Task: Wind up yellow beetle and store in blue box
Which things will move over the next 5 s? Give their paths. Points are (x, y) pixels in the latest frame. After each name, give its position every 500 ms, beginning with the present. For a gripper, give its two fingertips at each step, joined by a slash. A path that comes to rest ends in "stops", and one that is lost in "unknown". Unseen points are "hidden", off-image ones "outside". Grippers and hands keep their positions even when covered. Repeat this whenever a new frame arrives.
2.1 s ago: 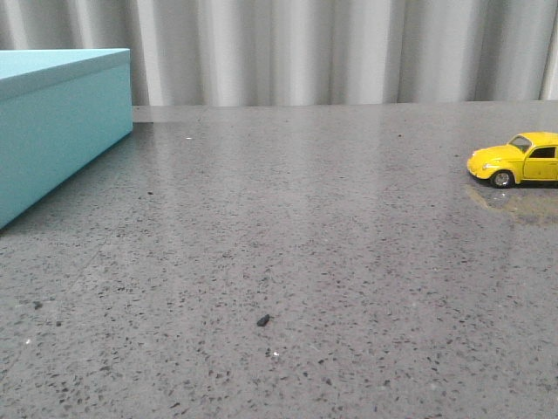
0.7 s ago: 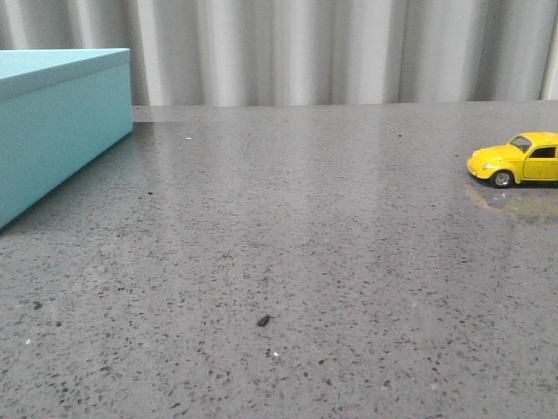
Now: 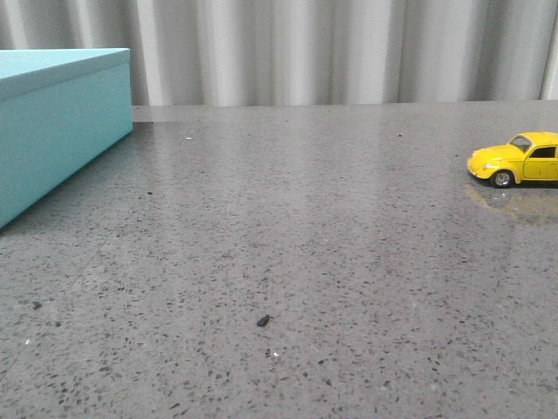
robot's right gripper: outside outside outside outside outside outside outside outside (519, 67)/(519, 67) (500, 119)/(500, 119) (493, 128)/(493, 128)

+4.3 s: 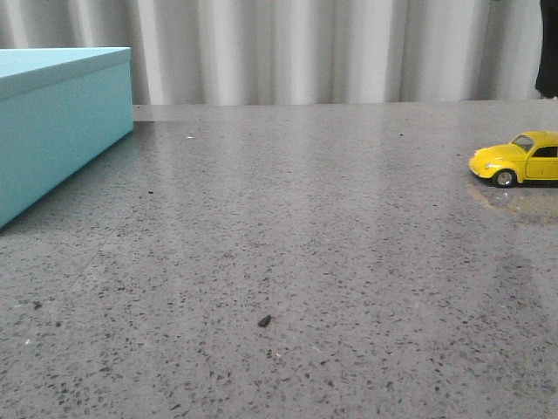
yellow toy beetle car: (525, 161) (525, 161) (525, 161) (523, 161) (520, 161) (549, 161) hidden hidden (209, 159) (185, 159) (145, 160)
robot's right gripper: (504, 101)/(504, 101) (493, 124)/(493, 124) (502, 130)/(502, 130) (502, 134)/(502, 134) (502, 137)/(502, 137) (545, 139)/(545, 139) outside outside outside outside outside

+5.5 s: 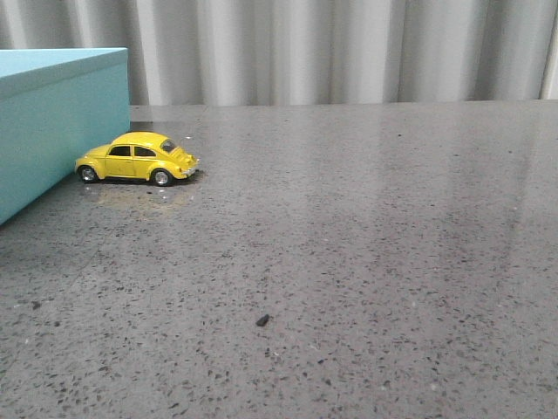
yellow toy beetle car: (137, 160) (137, 160) (137, 160) (137, 160) (137, 160) (137, 160) (137, 160) (137, 160) (143, 141) (156, 107) (175, 30)
robot's left gripper: outside outside outside/(117, 7) (129, 30)/(141, 47) (147, 71)/(142, 97) (156, 107)/(149, 134) (158, 134)/(149, 161) (160, 141)/(152, 169) (158, 145)/(153, 164) (156, 137)/(150, 153) outside

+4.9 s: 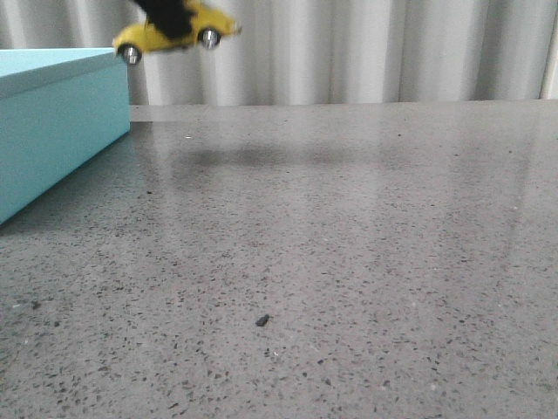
robot's left gripper: (190, 25)/(189, 36) outside outside outside outside/(1, 134) outside/(1, 123) outside outside outside outside outside

